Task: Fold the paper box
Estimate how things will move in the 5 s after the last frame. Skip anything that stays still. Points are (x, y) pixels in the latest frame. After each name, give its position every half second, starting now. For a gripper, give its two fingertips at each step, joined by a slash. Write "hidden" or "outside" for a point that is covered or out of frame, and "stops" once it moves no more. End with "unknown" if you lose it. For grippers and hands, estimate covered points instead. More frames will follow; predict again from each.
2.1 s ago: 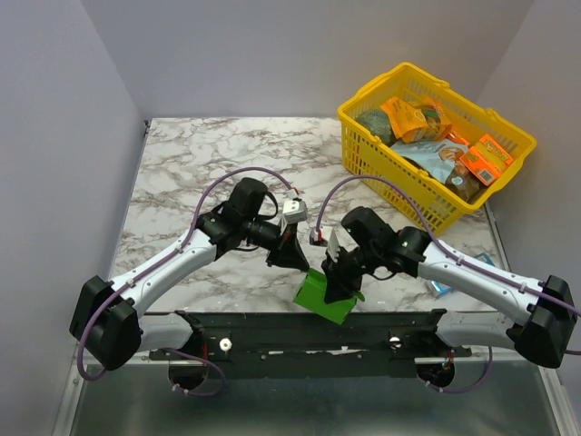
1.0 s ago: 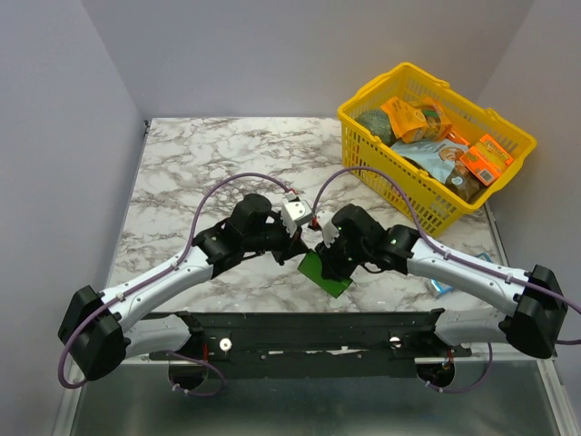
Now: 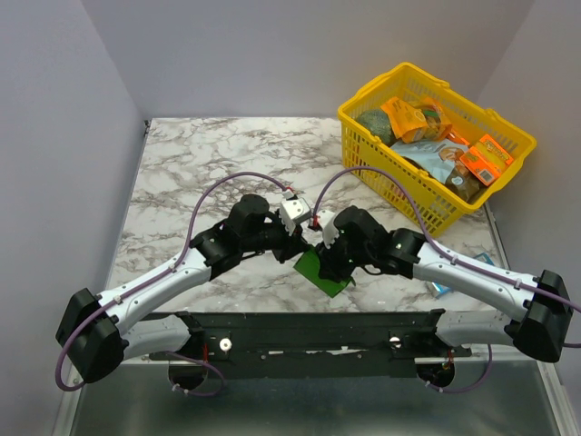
robot's left gripper: (308, 243)/(310, 247) (308, 244)/(308, 246) (308, 247)/(308, 247) (310, 244)/(310, 244) (312, 247)/(312, 247) (306, 253)/(306, 253) (300, 247)/(300, 247) stops
robot's right gripper: (320, 275)/(323, 269) (318, 275)/(322, 270) (319, 274)/(323, 269) (321, 270)/(326, 264) (324, 271)/(329, 266) (320, 275)/(325, 270) (313, 266)/(318, 261) stops

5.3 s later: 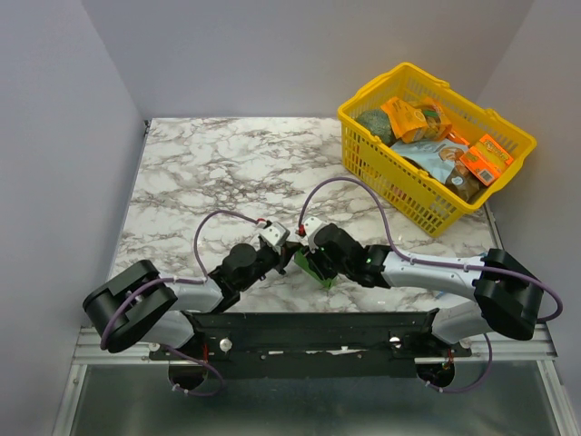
robot's right gripper: (311, 265)/(315, 260) (310, 266)/(315, 261) (310, 266)/(315, 261) (309, 267)/(316, 260) (309, 269)/(329, 251) (341, 270)/(353, 265) (342, 274)/(349, 271) (342, 273)/(342, 273) (342, 272)/(342, 272) stops

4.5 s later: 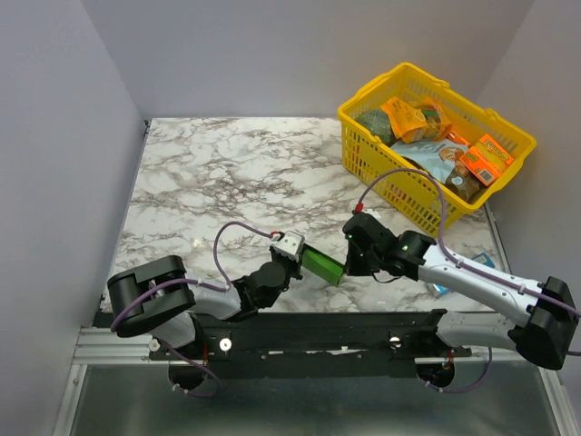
green paper box: (322, 265) (322, 265) (322, 265) (322, 265) (322, 265) (326, 269) (327, 270) (328, 271) stops
robot's left gripper: (304, 247)/(304, 247) (304, 249)/(304, 249) (304, 249)/(304, 249) (304, 249)/(304, 249) (303, 249)/(303, 249) (308, 253)/(308, 253) (308, 253)/(308, 253) (311, 254)/(311, 254) (313, 255)/(313, 255) (315, 259)/(315, 259) (320, 261)/(320, 261)
robot's right gripper: (345, 269)/(345, 269) (344, 269)/(344, 269) (344, 268)/(344, 268) (343, 269)/(343, 269) (341, 274)/(341, 274) (335, 266)/(356, 266) (343, 256)/(353, 257) (342, 266)/(344, 266) (344, 271)/(344, 271) (340, 265)/(362, 263) (328, 288)/(351, 273)

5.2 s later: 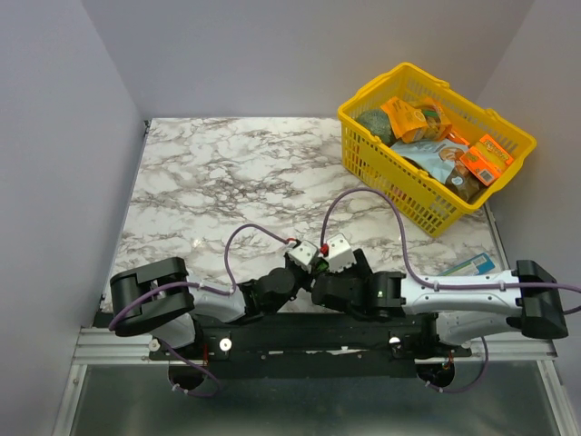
green paper box: (329, 275) (329, 275) (329, 275) (336, 279) (345, 279) (344, 276) (329, 269) (314, 261) (308, 262) (305, 264) (303, 265)
robot's left gripper: (321, 261)/(321, 261) (325, 262)/(325, 262) (326, 263)/(326, 263) (315, 265)/(323, 272) (300, 279)/(309, 288) (295, 274)/(304, 282) (270, 243)/(284, 251) (277, 234)/(292, 246) (267, 252)/(283, 260) (265, 260)/(284, 270) (271, 254)/(288, 264)
robot's right gripper: (329, 284)/(354, 271) (337, 287)/(356, 278) (341, 287)/(354, 281) (344, 288)/(350, 285) (346, 290)/(352, 288) (347, 289)/(347, 289) (341, 276)/(341, 276) (328, 260)/(328, 260) (326, 247)/(326, 247) (317, 253)/(317, 253) (314, 256)/(314, 256)

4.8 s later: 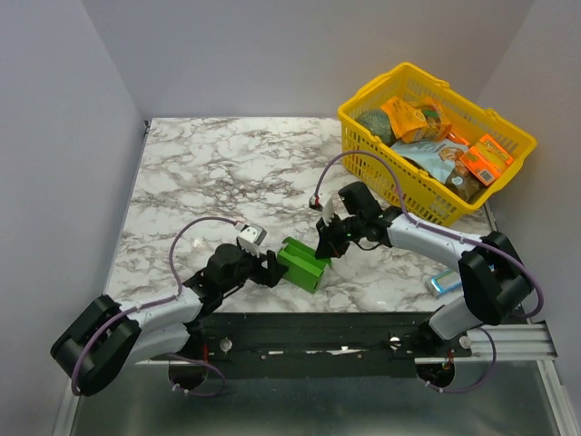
green paper box: (303, 265) (304, 266) (305, 271) (303, 276) (303, 281) (305, 281) (309, 267) stops
robot's left gripper: (268, 256)/(287, 266) (281, 256)/(290, 264) (287, 257)/(298, 272) (291, 262)/(298, 274) (296, 272)/(301, 285) (298, 276)/(300, 281) (301, 265)/(305, 272) stops
robot's right gripper: (316, 256)/(316, 256) (313, 257)/(313, 257) (313, 261)/(313, 261) (312, 263)/(312, 263) (312, 265)/(312, 265) (311, 264)/(313, 257) (336, 233)/(345, 224) (336, 256)/(344, 247) (331, 257)/(337, 250) (331, 251)/(333, 248) (330, 251)/(330, 251)

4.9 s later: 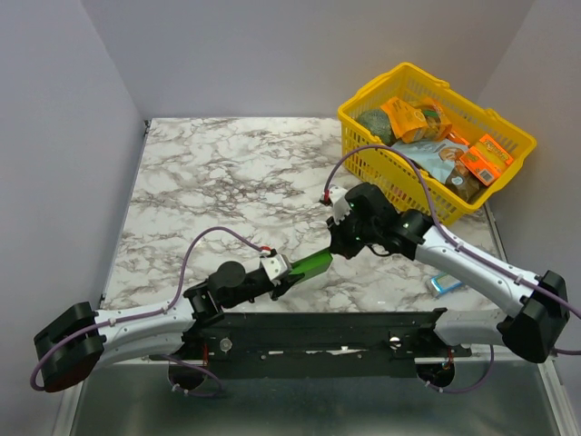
green paper box: (307, 268) (306, 269) (304, 272) (301, 274) (299, 275) (298, 274) (296, 266) (300, 271) (306, 279) (310, 286) (310, 286)
robot's left gripper: (301, 267)/(305, 274) (300, 267)/(304, 275) (299, 269)/(303, 276) (295, 269)/(299, 276) (292, 269)/(297, 275) (290, 269)/(294, 274) (288, 261)/(292, 266) (295, 270)/(298, 276) (304, 279)/(306, 286) stops
robot's right gripper: (330, 249)/(330, 249) (328, 251)/(328, 251) (326, 253)/(326, 253) (322, 255)/(322, 255) (320, 255)/(320, 255) (319, 258)/(319, 258) (311, 266)/(329, 260) (322, 237)/(340, 234) (333, 257)/(341, 252) (336, 265)/(341, 261) (335, 273)/(338, 270)

